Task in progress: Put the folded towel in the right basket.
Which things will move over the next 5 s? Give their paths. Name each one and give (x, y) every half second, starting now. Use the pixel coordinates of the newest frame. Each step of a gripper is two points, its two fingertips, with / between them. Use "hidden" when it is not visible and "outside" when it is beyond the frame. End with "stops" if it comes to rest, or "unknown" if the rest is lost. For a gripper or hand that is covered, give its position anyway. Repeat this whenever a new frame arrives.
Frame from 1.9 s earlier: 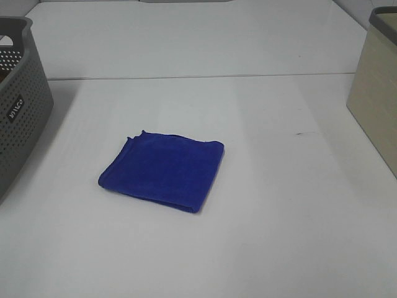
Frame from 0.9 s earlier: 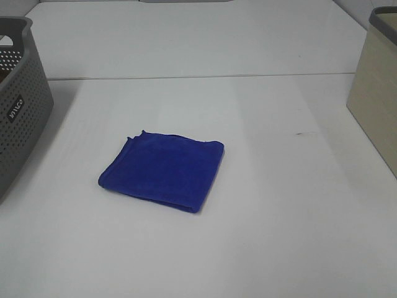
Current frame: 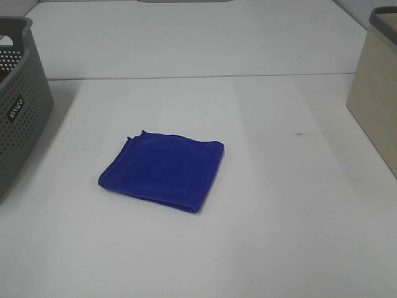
folded blue towel: (164, 169) (164, 169) (164, 169) (164, 169) (164, 169) (164, 169) (164, 169) (164, 169) (164, 169) (157, 167) (130, 164)
black robot gripper: outside outside outside outside outside outside (213, 92)/(266, 127) (203, 132)/(249, 162) (185, 141)/(227, 172) (173, 147)/(205, 169) (154, 143)/(164, 146)

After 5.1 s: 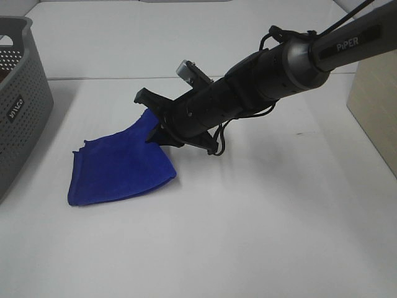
folded blue towel: (122, 164) (138, 146) (279, 25) hidden hidden hidden hidden hidden hidden hidden hidden
black robot gripper: (146, 141)/(150, 141) (156, 117)/(159, 117) outside outside outside outside outside outside outside outside outside

